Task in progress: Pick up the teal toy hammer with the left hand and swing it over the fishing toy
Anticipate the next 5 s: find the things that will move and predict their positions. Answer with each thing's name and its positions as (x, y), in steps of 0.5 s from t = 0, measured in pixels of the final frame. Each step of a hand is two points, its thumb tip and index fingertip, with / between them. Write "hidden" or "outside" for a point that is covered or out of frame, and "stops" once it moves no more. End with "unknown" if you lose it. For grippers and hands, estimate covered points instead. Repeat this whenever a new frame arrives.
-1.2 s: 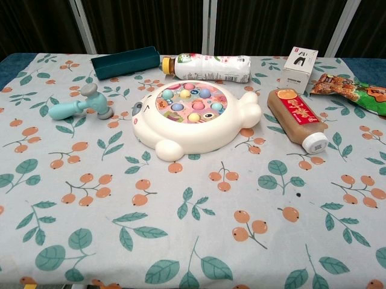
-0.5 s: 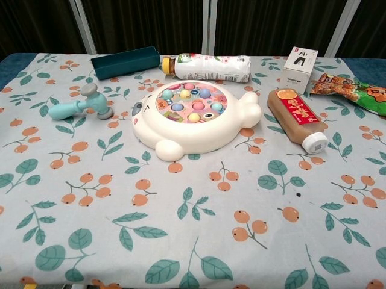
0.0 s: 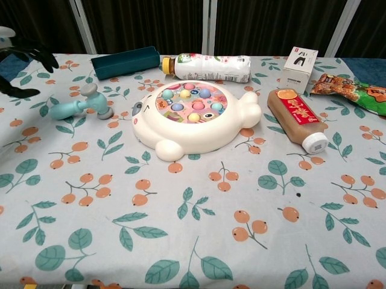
teal toy hammer: (84, 105) (84, 105) (84, 105) (84, 105) (84, 103) (90, 92) (117, 73) (146, 74) (157, 80) (159, 84) (158, 87)
left robot hand: (40, 92)/(58, 67) (76, 105)/(85, 88) (86, 110)/(91, 86) (87, 111)/(90, 89) (88, 109)/(89, 92) (93, 97)/(93, 84) (121, 78)/(122, 65) (151, 79)/(154, 66) (162, 86)/(166, 73) (164, 90)/(169, 76) (164, 92)/(167, 79)

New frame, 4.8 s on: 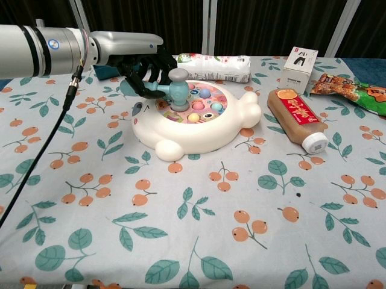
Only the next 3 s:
teal toy hammer: (160, 89) (156, 84) (151, 72) (101, 72) (89, 100) (88, 104) (88, 104)
left robot hand: (165, 94)/(169, 81) (161, 90)/(165, 76) (157, 78)/(159, 64) (106, 76)/(106, 63) (93, 106)/(96, 91) (87, 110)/(95, 82) (73, 91)/(90, 45)

